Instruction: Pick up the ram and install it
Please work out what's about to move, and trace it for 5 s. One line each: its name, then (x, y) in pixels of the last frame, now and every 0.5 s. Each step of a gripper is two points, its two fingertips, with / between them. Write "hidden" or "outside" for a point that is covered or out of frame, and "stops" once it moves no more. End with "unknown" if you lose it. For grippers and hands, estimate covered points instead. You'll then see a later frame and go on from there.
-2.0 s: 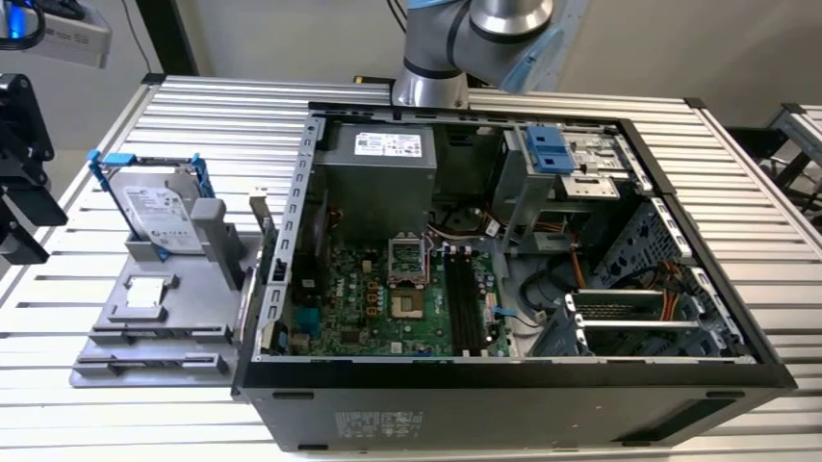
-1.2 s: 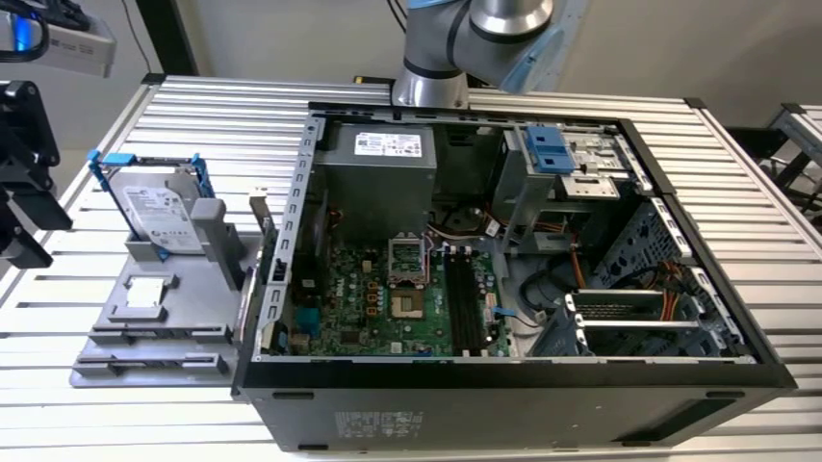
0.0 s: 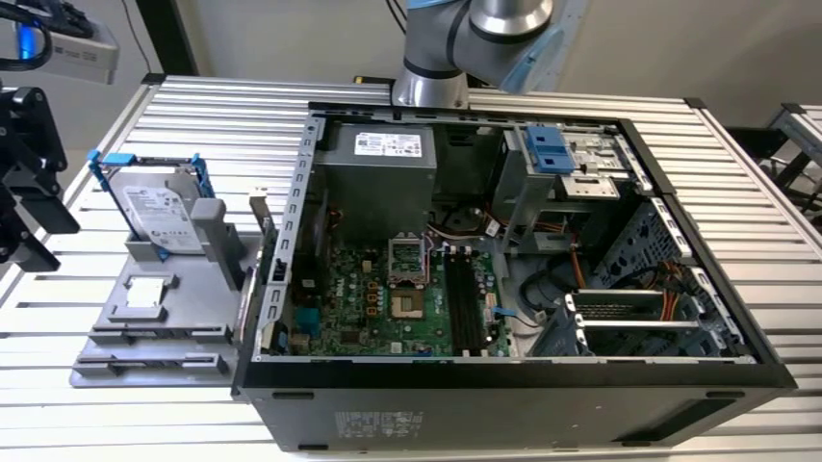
gripper: (69, 193)/(18, 285) (72, 197)/(22, 288) (75, 201)/(25, 292) (77, 203)/(28, 294) (77, 203)/(28, 294) (78, 204)/(29, 295) (79, 207)/(31, 297) (81, 209)/(34, 300) (82, 211)/(36, 301) (85, 214)/(39, 304) (87, 218)/(42, 307)

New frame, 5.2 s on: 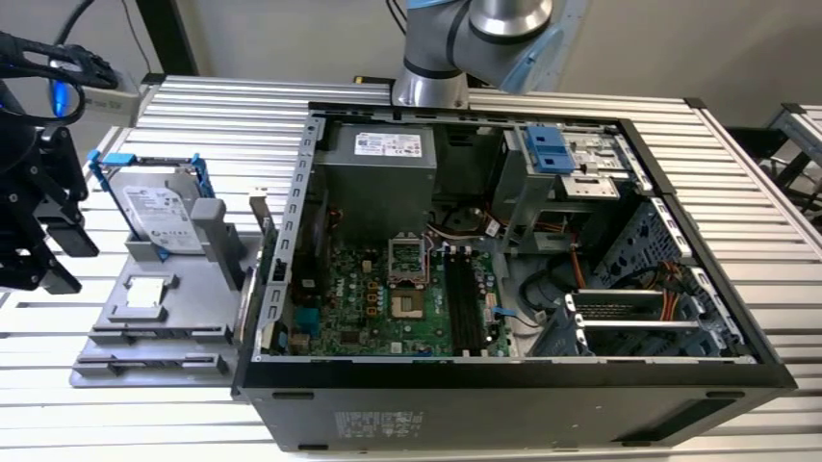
gripper: (88, 219)/(44, 308) (91, 222)/(47, 311) (93, 226)/(51, 314) (96, 229)/(54, 317) (99, 233)/(58, 321) (103, 238)/(63, 325) (106, 243)/(68, 330) (110, 248)/(73, 334) (118, 252)/(83, 337) (125, 255)/(91, 340) (128, 261)/(96, 345)

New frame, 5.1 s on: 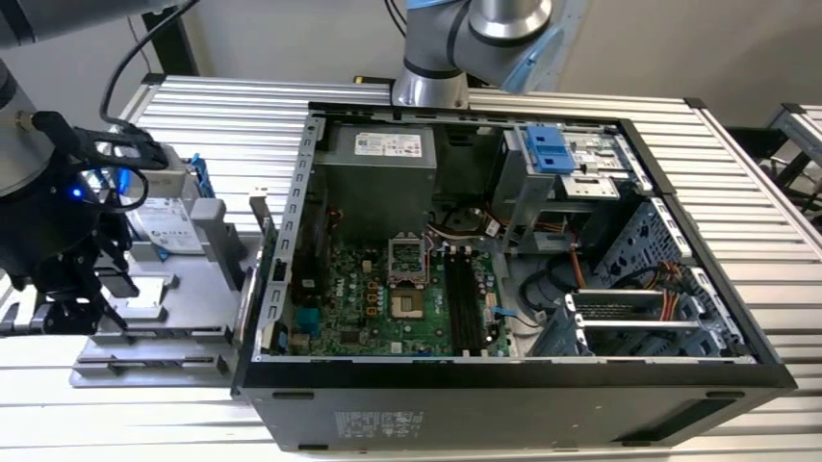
gripper: (129, 263)/(96, 347) (131, 271)/(99, 356) (135, 276)/(104, 360) (138, 282)/(108, 365) (141, 287)/(111, 370) (144, 292)/(115, 374) (147, 298)/(119, 380) (150, 303)/(122, 384) (153, 306)/(125, 387) (155, 308)/(127, 388) (160, 315)/(132, 394)

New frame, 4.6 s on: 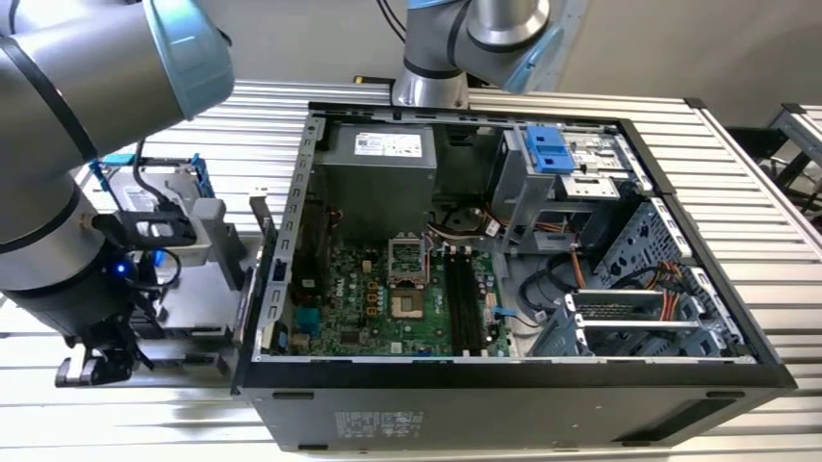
gripper: (156, 309)/(128, 388) (160, 316)/(132, 395) (161, 318)/(133, 396) (156, 339)/(143, 377) (152, 360)/(152, 360) stops

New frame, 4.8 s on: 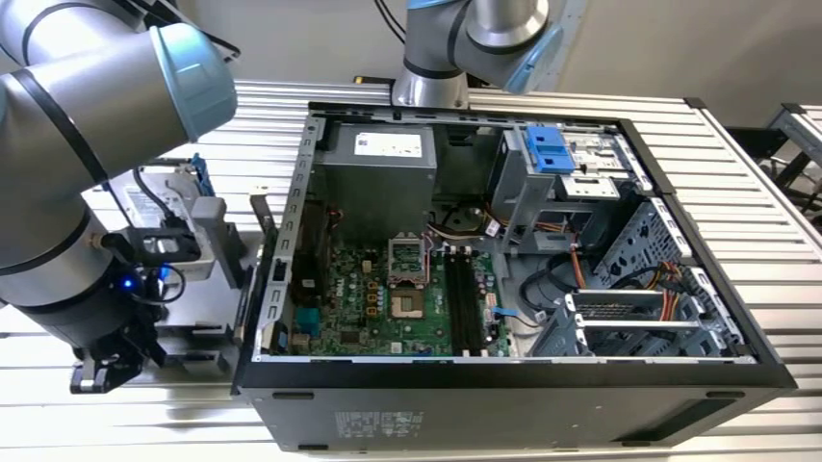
RAM stick: (148, 362) (146, 358) (145, 355) (143, 352) (142, 350) (139, 346) (136, 342) (133, 338) (131, 334) (128, 330) (125, 326)
gripper: (151, 359)/(151, 359) (148, 355)/(148, 355) (146, 353)/(146, 353) (144, 351)/(144, 351) (142, 348)/(142, 348) (138, 345)/(138, 345) (135, 341)/(135, 341) (131, 337)/(131, 337) (127, 333)/(127, 333) (123, 328)/(123, 328) (119, 323)/(119, 323)

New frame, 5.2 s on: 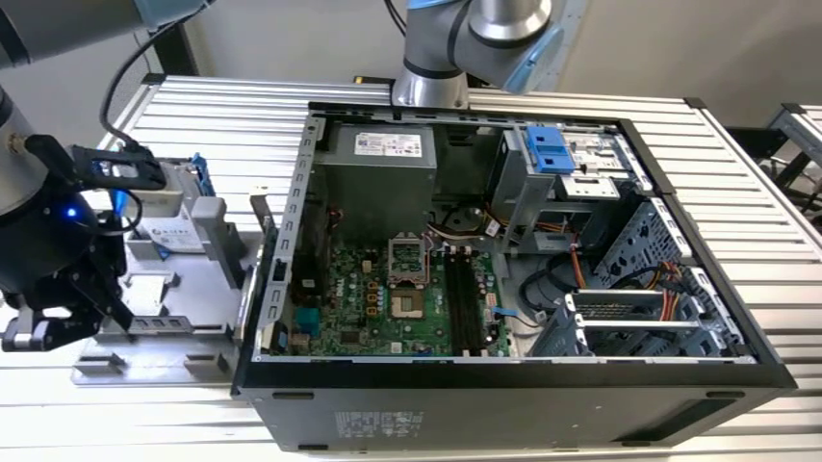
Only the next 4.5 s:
RAM stick: (123, 325) (120, 320) (117, 315) (114, 310) (111, 306) (107, 301) (104, 296) (101, 292) (98, 287) (94, 282)
gripper: (117, 321)/(117, 321) (113, 317)/(113, 317) (109, 312)/(109, 312) (105, 308)/(105, 308) (101, 304)/(101, 304) (97, 299)/(97, 299) (93, 295)/(93, 295) (89, 290)/(89, 290) (84, 285)/(84, 285) (80, 280)/(80, 280)

